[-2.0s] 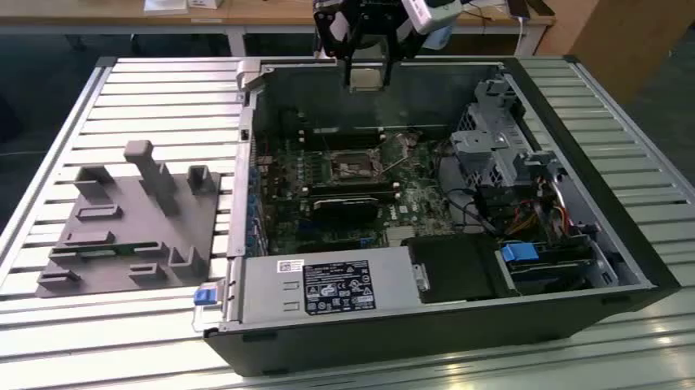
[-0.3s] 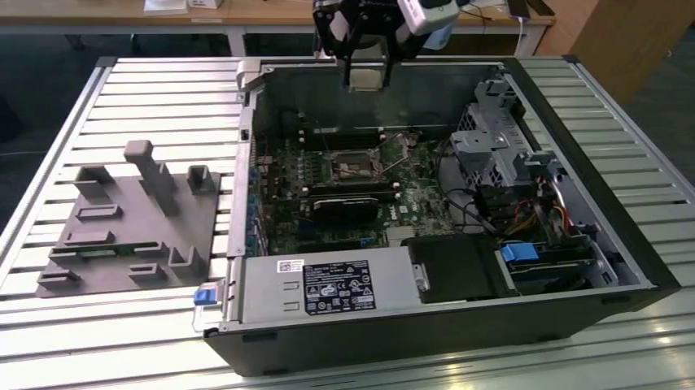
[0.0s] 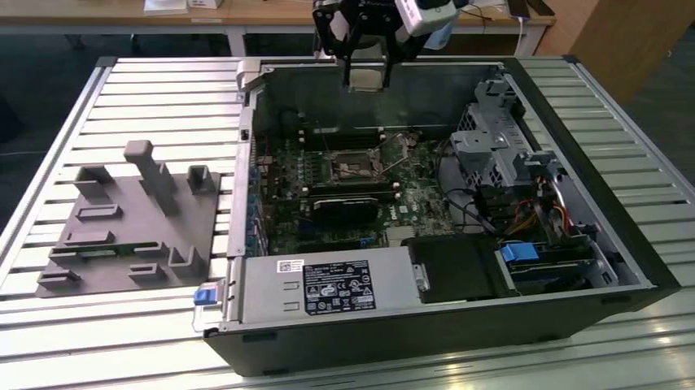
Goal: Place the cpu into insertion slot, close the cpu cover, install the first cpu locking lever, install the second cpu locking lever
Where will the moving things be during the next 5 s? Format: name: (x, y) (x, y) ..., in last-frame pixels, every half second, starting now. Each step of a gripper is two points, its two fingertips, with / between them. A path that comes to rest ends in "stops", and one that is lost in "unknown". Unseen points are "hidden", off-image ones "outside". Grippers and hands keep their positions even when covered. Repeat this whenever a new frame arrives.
gripper: (380, 94)/(348, 92) (380, 95)/(348, 92) (381, 96)/(349, 92) (381, 98)/(349, 92) (382, 99)/(350, 92) (382, 100)/(351, 92) (383, 103)/(352, 94) (383, 105)/(353, 96) stops

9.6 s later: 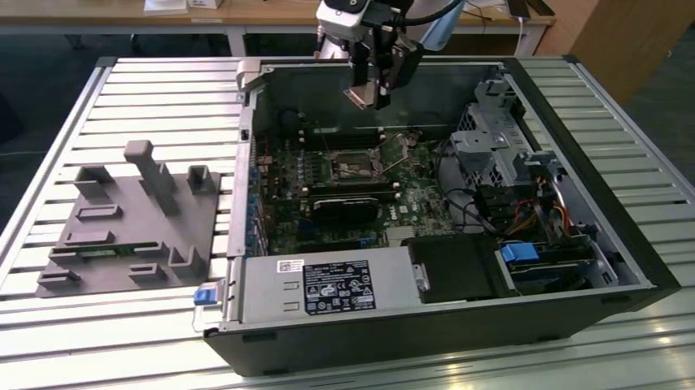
gripper: (378, 118)/(360, 99) (377, 118)/(361, 99) (376, 119)/(362, 99) (375, 120)/(362, 100) (374, 121)/(363, 100) (373, 122)/(364, 101) (372, 123)/(365, 101) (370, 123)/(366, 102) stops

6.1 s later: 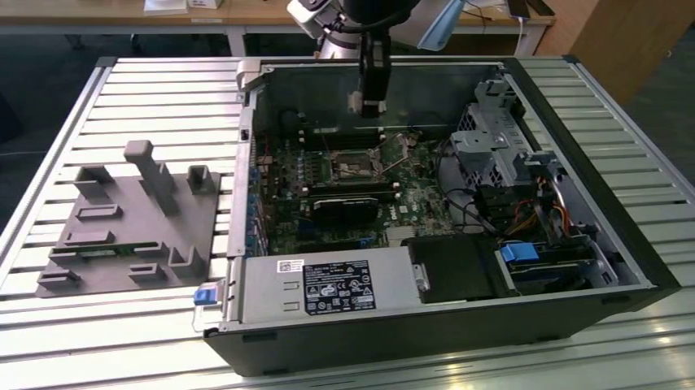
square silver CPU: (367, 103) (367, 104) (366, 105) (366, 105) (365, 105) (364, 106) (364, 108) (363, 109) (363, 112) (363, 115) (363, 118)
gripper: (368, 127)/(366, 106) (370, 128)/(365, 107) (370, 128)/(364, 107) (370, 128)/(364, 108) (369, 128)/(363, 108) (368, 129)/(362, 109) (367, 129)/(362, 109) (367, 130)/(361, 110) (366, 132)/(361, 112) (366, 136)/(361, 116) (366, 140)/(360, 120)

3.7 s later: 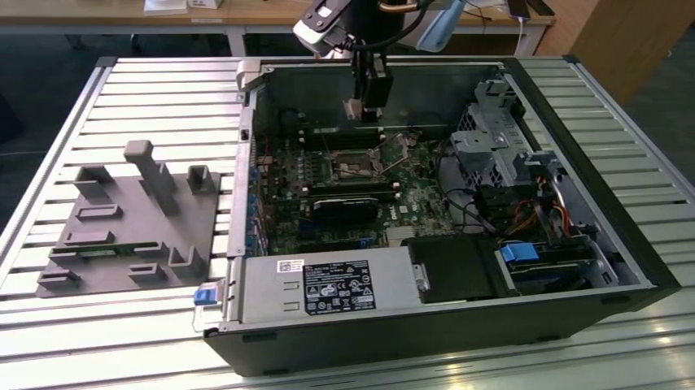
square silver CPU: (363, 109) (363, 113) (363, 116) (363, 120) (362, 125) (362, 129) (362, 132) (361, 134) stops
gripper: (367, 131)/(361, 111) (366, 133)/(361, 113) (366, 137)/(361, 118) (366, 142)/(360, 122) (365, 146)/(360, 126) (365, 150)/(359, 131) (364, 152)/(359, 133) stops

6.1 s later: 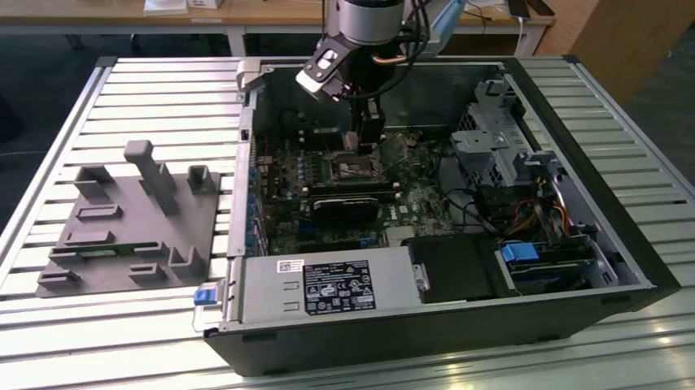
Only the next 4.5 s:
square silver CPU: (361, 141) (360, 144) (360, 147) (359, 151) (359, 153) (359, 156) (358, 160) stops
gripper: (363, 160)/(358, 141) (362, 164)/(357, 145) (361, 167)/(357, 148) (361, 170)/(357, 151) (361, 172)/(357, 153) (361, 175)/(356, 156) (360, 178)/(355, 159) stops

